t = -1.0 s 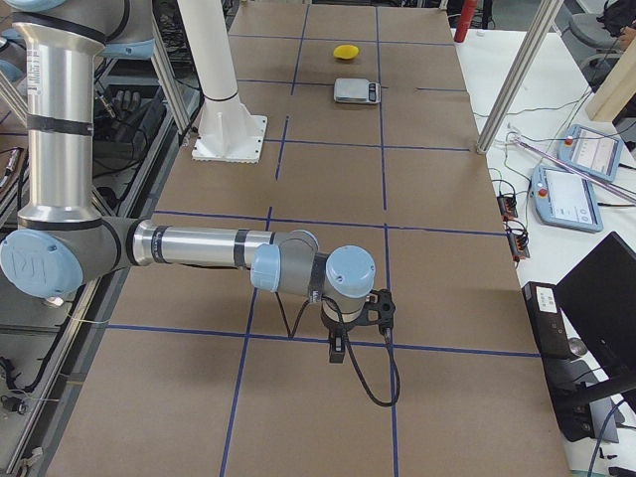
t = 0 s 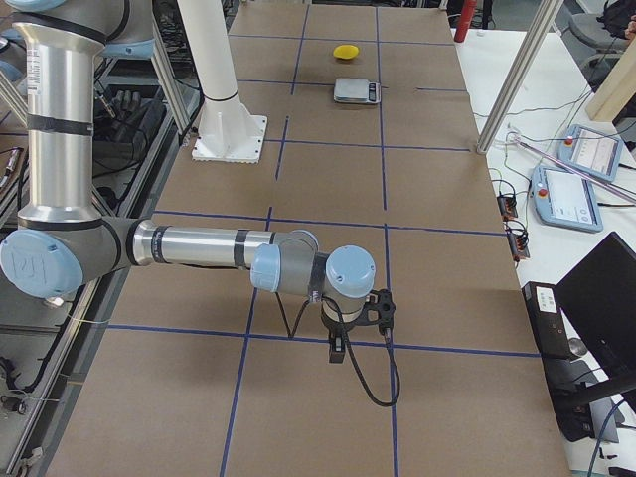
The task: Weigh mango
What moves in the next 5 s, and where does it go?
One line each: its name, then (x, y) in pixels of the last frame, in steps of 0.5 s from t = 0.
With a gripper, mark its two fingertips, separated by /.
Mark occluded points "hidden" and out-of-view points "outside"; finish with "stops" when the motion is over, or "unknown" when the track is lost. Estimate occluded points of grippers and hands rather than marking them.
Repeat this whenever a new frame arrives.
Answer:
yellow mango: (346, 52) (346, 52) (346, 52) (346, 52) (347, 49) (349, 44) (351, 41) (353, 56) (356, 70) (358, 78) (360, 80)
right gripper: outside (355, 19)/(355, 12) (346, 39)/(346, 31) (345, 53)/(345, 45) (347, 54)/(347, 46) (350, 49)/(350, 42) (352, 46)/(352, 39) (355, 61)/(355, 53) (358, 75)/(358, 67) (361, 82)/(361, 75) (362, 83)/(362, 76)

